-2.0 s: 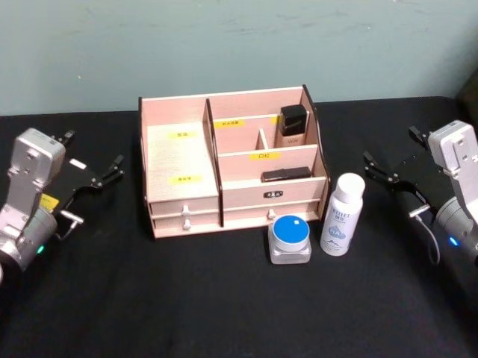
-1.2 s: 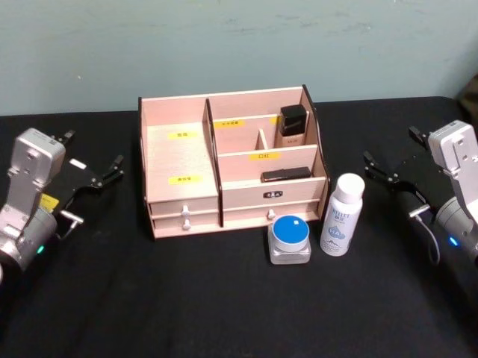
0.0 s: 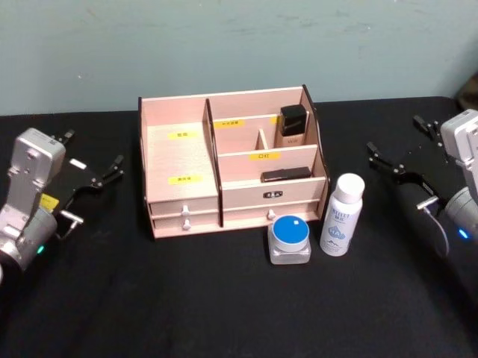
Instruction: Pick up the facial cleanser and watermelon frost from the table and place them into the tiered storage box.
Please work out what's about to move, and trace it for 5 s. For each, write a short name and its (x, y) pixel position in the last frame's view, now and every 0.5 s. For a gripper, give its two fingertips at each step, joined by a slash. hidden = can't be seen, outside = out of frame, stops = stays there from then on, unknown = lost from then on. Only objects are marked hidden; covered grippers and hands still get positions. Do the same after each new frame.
robot's right gripper: (373, 146)/(416, 121) (380, 139)/(426, 110) (383, 158)/(427, 125) (377, 198)/(417, 164) (368, 222)/(404, 189) (354, 229)/(389, 198) (342, 226)/(376, 197) (332, 219)/(365, 192) (322, 213)/(355, 186) (318, 213)/(351, 186) (322, 209)/(347, 189)

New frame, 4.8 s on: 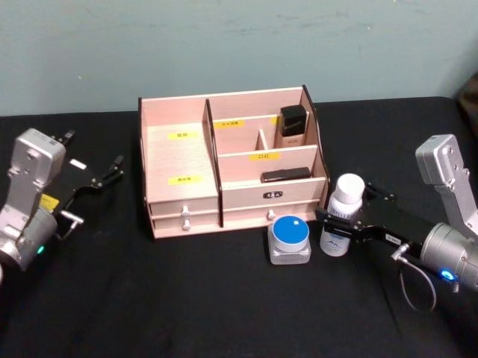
white spray bottle: (342, 215) (342, 215) (339, 213) (335, 195) (321, 153) (291, 114) (265, 103) (254, 102) (247, 102) (244, 104) (242, 111)
robot's right gripper: (320, 212)/(350, 187) (325, 207)/(345, 191) (324, 206)/(343, 190) (317, 193)/(336, 174) (301, 149)/(319, 123) (270, 108)/(288, 84) (245, 96)/(263, 76) (233, 96)/(251, 77) (228, 94)/(246, 76) (226, 97)/(244, 79) (225, 104)/(243, 87)

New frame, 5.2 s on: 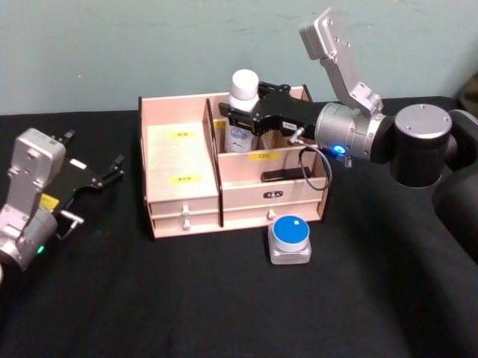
white spray bottle: (241, 114) (240, 122) (240, 126) (238, 129) stops
robot's right gripper: (224, 107)/(242, 90) (224, 117)/(241, 100) (223, 121)/(240, 105) (222, 123)/(243, 102) (221, 125)/(249, 97) (238, 134)/(267, 103) (264, 194)/(292, 162) (280, 242)/(308, 209) (295, 258)/(322, 225) (290, 250)/(317, 218) (283, 249)/(309, 218)

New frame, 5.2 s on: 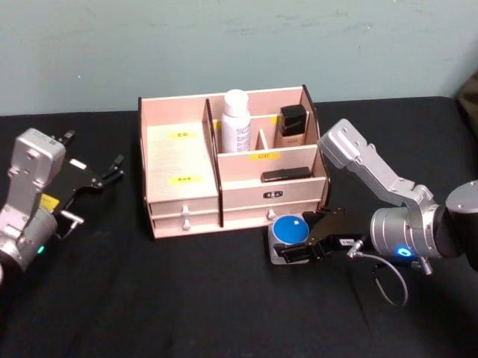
clear jar with blue lid: (290, 240) (290, 240) (290, 240) (289, 240) (284, 238) (275, 232) (241, 220) (209, 199) (195, 177) (187, 155) (185, 154)
robot's right gripper: (280, 249)/(307, 218) (278, 249)/(304, 218) (279, 249)/(306, 218) (282, 245)/(301, 222) (282, 245)/(301, 222) (274, 238)/(293, 214) (239, 226)/(256, 197) (206, 207)/(223, 176) (187, 176)/(204, 147) (181, 160)/(200, 133) (180, 158)/(198, 132)

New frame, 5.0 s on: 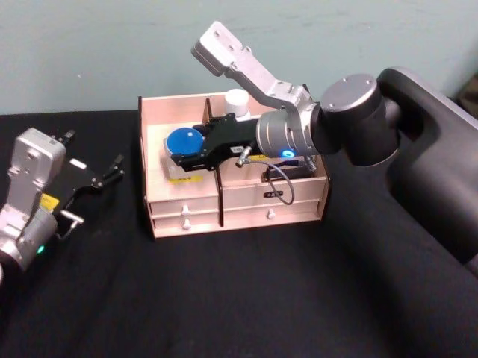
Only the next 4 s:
robot's right gripper: (180, 158)/(198, 132) (179, 162)/(197, 137) (176, 163)/(201, 128) (179, 130)/(210, 92) (257, 70)/(299, 42) (320, 69)/(363, 51) (338, 83)/(382, 66) (342, 91)/(385, 75) (341, 90)/(384, 74)

